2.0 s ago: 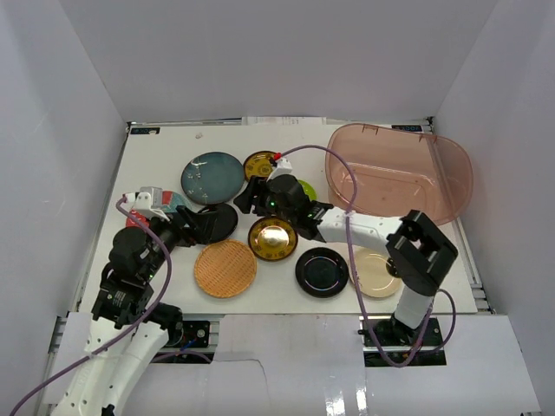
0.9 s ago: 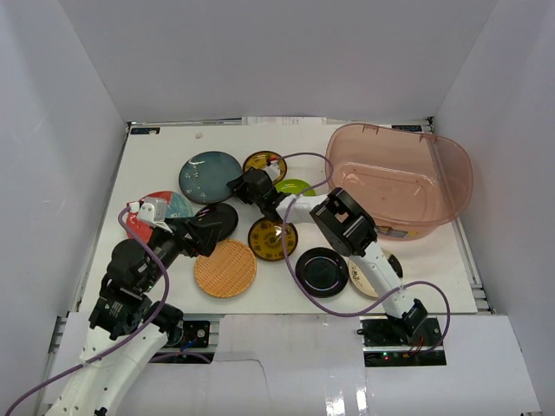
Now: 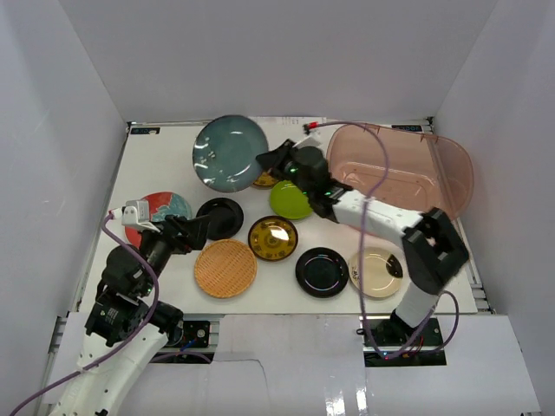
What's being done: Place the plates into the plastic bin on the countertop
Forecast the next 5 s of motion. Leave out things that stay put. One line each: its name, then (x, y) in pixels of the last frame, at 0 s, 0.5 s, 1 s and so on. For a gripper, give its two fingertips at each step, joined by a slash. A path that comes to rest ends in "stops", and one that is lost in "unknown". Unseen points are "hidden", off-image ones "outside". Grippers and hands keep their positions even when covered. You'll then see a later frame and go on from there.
dark teal plate: (231, 153) (377, 142) (379, 184) (377, 189) stops
red plate with teal flower: (160, 221) (160, 221) (160, 221) (160, 221) (160, 221) (160, 213) (161, 205) (164, 191) (221, 170) (257, 185) (304, 163)
robot's left gripper: (186, 216)/(210, 214) (198, 227)/(221, 219) (195, 235)/(213, 223) (187, 236)/(203, 218) (161, 244)/(172, 218) (162, 259)/(165, 237) (160, 235)/(160, 235) (160, 213)/(160, 213) (202, 191)/(202, 191) (231, 203)/(231, 203) (231, 185)/(240, 179)
robot's right gripper: (259, 155)/(260, 155) (418, 143)/(419, 144) (402, 189)/(403, 189) (394, 173)/(413, 191) (392, 166)/(412, 182) (332, 168)/(350, 168) (282, 211)/(296, 205) (246, 210)/(262, 203) (252, 179)/(269, 176) (284, 190)/(287, 190) (325, 171)/(325, 171)

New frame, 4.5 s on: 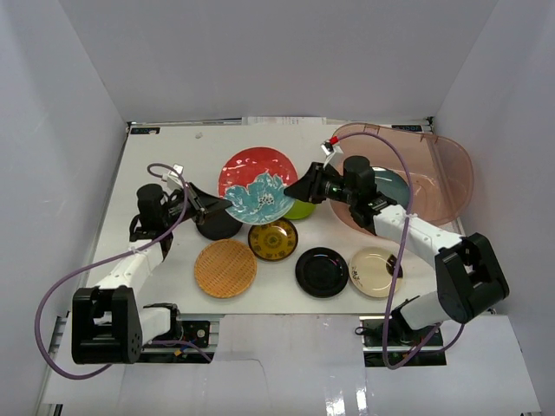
red plate with teal flower: (258, 185) (306, 162) (364, 175) (375, 186) (376, 188) stops
woven wicker plate: (225, 268) (225, 268) (225, 268) (225, 268) (227, 268) (228, 269) (240, 262) (236, 262) (250, 245) (266, 229) (297, 201)
yellow patterned plate: (272, 237) (272, 237) (272, 237) (272, 237) (273, 237) (274, 237) (285, 232) (284, 234) (283, 238) stops
robot's left gripper: (231, 203)/(231, 203) (231, 185)/(240, 179) (201, 208)/(218, 198) (194, 247)/(213, 233) (189, 282)/(209, 268) (198, 294)/(215, 281) (216, 275)/(216, 275) (209, 266)/(209, 266) (225, 246)/(225, 246) (240, 228)/(240, 228) (244, 230)/(251, 228)
robot's right gripper: (284, 190)/(287, 190) (325, 171)/(325, 171) (405, 181)/(406, 181) (393, 195)/(394, 197) (386, 181)/(405, 197) (388, 179)/(409, 193) (368, 168)/(390, 179) (300, 209)/(321, 206) (282, 234)/(300, 227) (283, 224)/(296, 218) (322, 184)/(323, 184)

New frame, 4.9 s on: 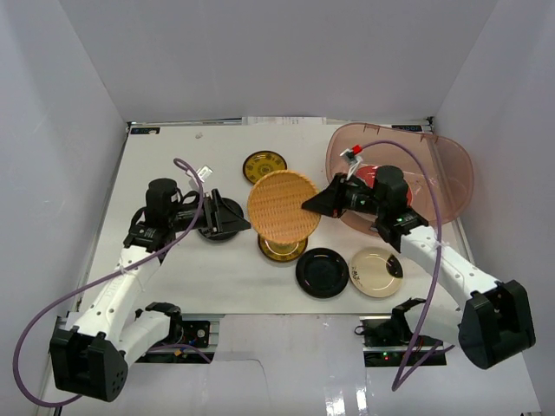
woven wicker plate: (284, 206) (347, 183) (384, 176) (379, 190) stops
lime green plate: (294, 198) (294, 198) (294, 198) (294, 198) (294, 198) (294, 198) (294, 198) (294, 178) hidden hidden (378, 192)
yellow patterned plate: (283, 238) (283, 238) (283, 238) (283, 239) (277, 244) (260, 255) (258, 256) (258, 245) (277, 222) (298, 202) (328, 184)
robot's left gripper: (244, 227)/(250, 225) (249, 243)/(260, 237) (248, 252)/(262, 246) (260, 245)/(267, 243) (253, 242)/(253, 242) (238, 256)/(238, 256) (235, 257)/(235, 257) (234, 247)/(234, 247) (252, 220)/(252, 220) (275, 194)/(275, 194) (299, 184)/(299, 184)
robot's right gripper: (303, 203)/(303, 203) (400, 156)/(400, 157) (395, 181)/(398, 184) (392, 172)/(411, 185) (297, 186)/(305, 183) (269, 212)/(279, 204) (274, 208)/(274, 208) (269, 176)/(269, 176) (351, 144)/(351, 144) (361, 177)/(369, 176) (389, 146)/(392, 147)

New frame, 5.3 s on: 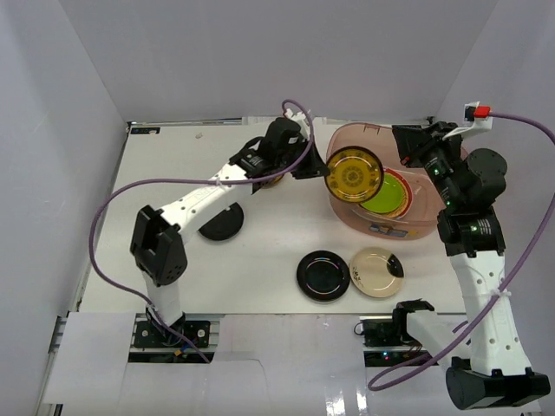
yellow patterned plate: (354, 174) (376, 181) (375, 190) stops
yellow patterned plate: (264, 168) (264, 168) (264, 168) (264, 168) (264, 168) (264, 168) (261, 169) (280, 156) (347, 143) (377, 192) (378, 191)
black plate: (219, 218) (219, 218) (219, 218) (219, 218) (219, 218) (221, 218) (223, 218) (234, 212) (278, 196) (336, 172) (372, 162)
robot's left gripper: (329, 172)/(329, 172) (355, 176)/(355, 176) (354, 165)/(374, 164) (236, 165)/(255, 160) (192, 238)/(206, 224) (198, 239)/(206, 228) (206, 230)/(206, 230) (208, 225)/(208, 225) (256, 203)/(256, 203) (307, 172)/(307, 172) (342, 156)/(342, 156)
robot's right gripper: (394, 127)/(394, 127) (362, 148)/(362, 147) (359, 148)/(359, 148) (322, 200)/(324, 200) (272, 222)/(285, 220) (267, 188)/(285, 194) (272, 172)/(282, 179) (273, 168)/(273, 168) (403, 158)/(403, 158) (396, 185)/(413, 198) (422, 151)/(423, 152)

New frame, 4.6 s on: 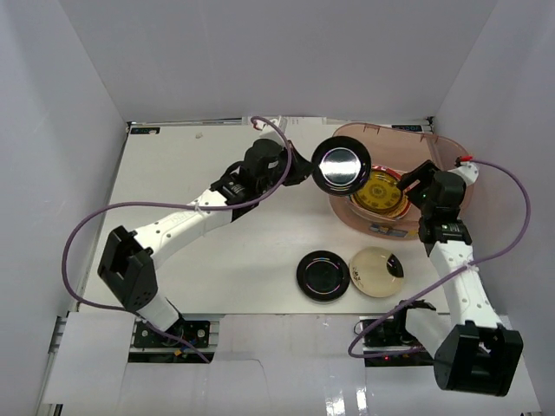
black plate: (341, 166) (383, 160) (381, 177) (379, 189) stops
black plate: (323, 276) (323, 276) (323, 276) (323, 276) (323, 276) (323, 276) (320, 276) (304, 274) (282, 259) (268, 243) (261, 233)
cream plate with dark patch: (376, 272) (376, 272) (376, 272) (376, 272) (376, 272) (376, 272) (376, 272) (363, 269) (349, 267) (337, 267) (323, 243)
robot's left gripper: (314, 167)/(314, 167) (356, 157)/(356, 157) (359, 172)/(377, 171) (312, 175)/(331, 178) (278, 269)/(294, 270) (291, 269)/(305, 271) (296, 266)/(298, 267) (283, 264)/(283, 264) (258, 252)/(258, 252) (246, 242)/(246, 242) (234, 231)/(234, 231)
robot's right gripper: (404, 175)/(422, 190) (412, 155)/(413, 156) (397, 172)/(399, 173) (368, 224)/(370, 225) (363, 251)/(382, 261) (386, 250)/(408, 271) (386, 260)/(405, 284) (379, 250)/(393, 269) (361, 249)/(375, 265) (360, 268)/(360, 269) (347, 252)/(347, 252)

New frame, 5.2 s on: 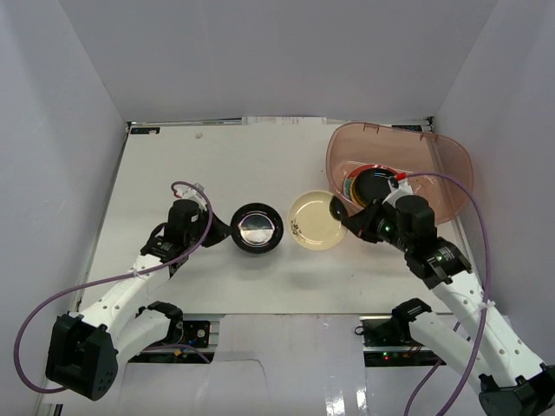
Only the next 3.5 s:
black plate: (257, 228) (276, 216) (309, 182) (351, 158) (381, 175) (382, 185) stops
cream plate with dark patch: (317, 220) (350, 168) (374, 182) (380, 187) stops
robot's left gripper: (232, 230)/(232, 230) (242, 224)/(242, 224) (278, 181)/(278, 181) (321, 151)/(321, 151) (364, 165)/(364, 165) (357, 170)/(377, 168) (316, 134)/(341, 141) (239, 166)/(265, 176)
robot's right gripper: (344, 221)/(344, 221) (401, 164)/(401, 165) (400, 184)/(405, 189) (408, 143)/(425, 157) (414, 146)/(414, 146) (399, 160)/(402, 162) (388, 162)/(410, 168) (404, 157)/(431, 158)

